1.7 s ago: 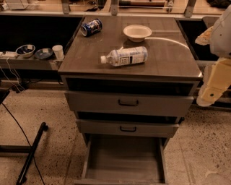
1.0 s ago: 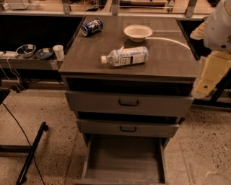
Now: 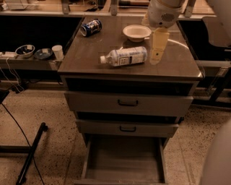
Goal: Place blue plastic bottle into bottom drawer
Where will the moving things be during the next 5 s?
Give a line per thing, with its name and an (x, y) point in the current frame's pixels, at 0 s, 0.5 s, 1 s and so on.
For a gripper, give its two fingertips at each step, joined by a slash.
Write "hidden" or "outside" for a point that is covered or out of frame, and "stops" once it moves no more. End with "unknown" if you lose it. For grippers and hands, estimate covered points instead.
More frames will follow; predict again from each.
clear plastic bottle with blue label: (126, 57) (126, 57) (125, 60) (124, 62) (126, 59) (131, 59) (136, 58) (135, 66) (136, 86) (136, 95) (138, 115)
robot gripper with yellow fingers: (154, 63)/(152, 44) (143, 69)/(141, 50) (134, 71)/(133, 55) (129, 70)/(129, 59) (130, 67)/(129, 56) (134, 68)/(134, 55) (138, 69)/(139, 55) (137, 76)/(138, 62) (137, 96)/(139, 81) (138, 105)/(139, 90) (139, 124)/(140, 109)

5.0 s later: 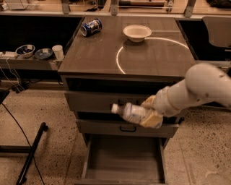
clear plastic bottle with blue label: (138, 115) (139, 128) (137, 140) (133, 152) (132, 154) (132, 154) (132, 158) (127, 160) (124, 163) stops
robot gripper with yellow fingers: (139, 124)/(140, 109) (140, 136)/(139, 122) (138, 147)/(137, 135) (134, 158)/(133, 147) (133, 161)/(132, 150) (133, 161)/(133, 150) (132, 165)/(132, 153) (128, 167)/(128, 155) (127, 169)/(126, 158) (126, 171)/(126, 158) (127, 174)/(127, 154)

